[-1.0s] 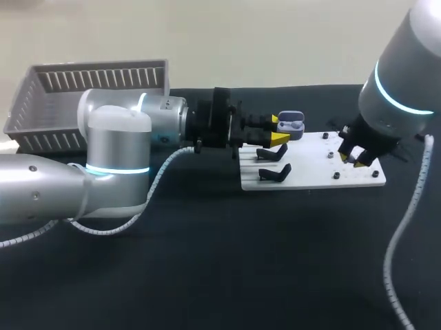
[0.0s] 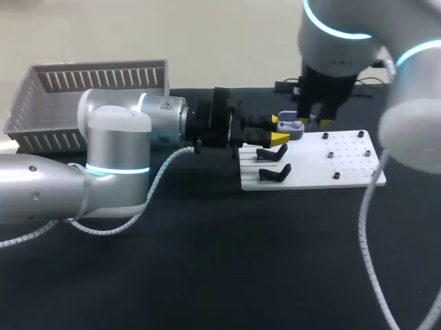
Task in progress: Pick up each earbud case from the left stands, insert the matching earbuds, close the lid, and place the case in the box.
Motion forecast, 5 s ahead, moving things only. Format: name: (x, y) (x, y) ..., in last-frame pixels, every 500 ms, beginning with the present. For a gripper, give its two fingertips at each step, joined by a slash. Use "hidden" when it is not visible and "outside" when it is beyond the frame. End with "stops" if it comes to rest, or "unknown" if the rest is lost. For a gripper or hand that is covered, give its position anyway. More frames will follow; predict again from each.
purple earbud: (314, 120) (292, 118) (287, 118) (288, 118) (287, 118) (286, 120) (285, 124) (285, 124) hidden hidden hidden
robot's right gripper: (312, 122)/(322, 123) (290, 119)/(300, 119) (283, 119)/(292, 118) (285, 119)/(294, 119) (283, 119)/(292, 119) (283, 120)/(292, 120) (279, 120)/(301, 120) (276, 102)/(323, 109) (302, 102)/(344, 114) (300, 119)/(344, 127) (300, 115)/(345, 123)

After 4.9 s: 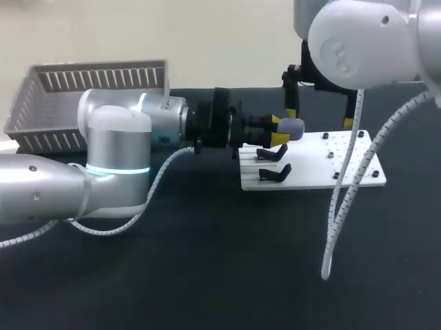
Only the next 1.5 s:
purple earbud case: (291, 129) (291, 129) (286, 124) (252, 100)
robot's left gripper: (289, 127)/(289, 138) (289, 127)/(289, 138) (285, 124)/(285, 134) (251, 99)/(252, 111)
robot's right gripper: (299, 120)/(344, 127) (305, 110)/(355, 117) (325, 119)/(378, 128) (334, 120)/(384, 132)

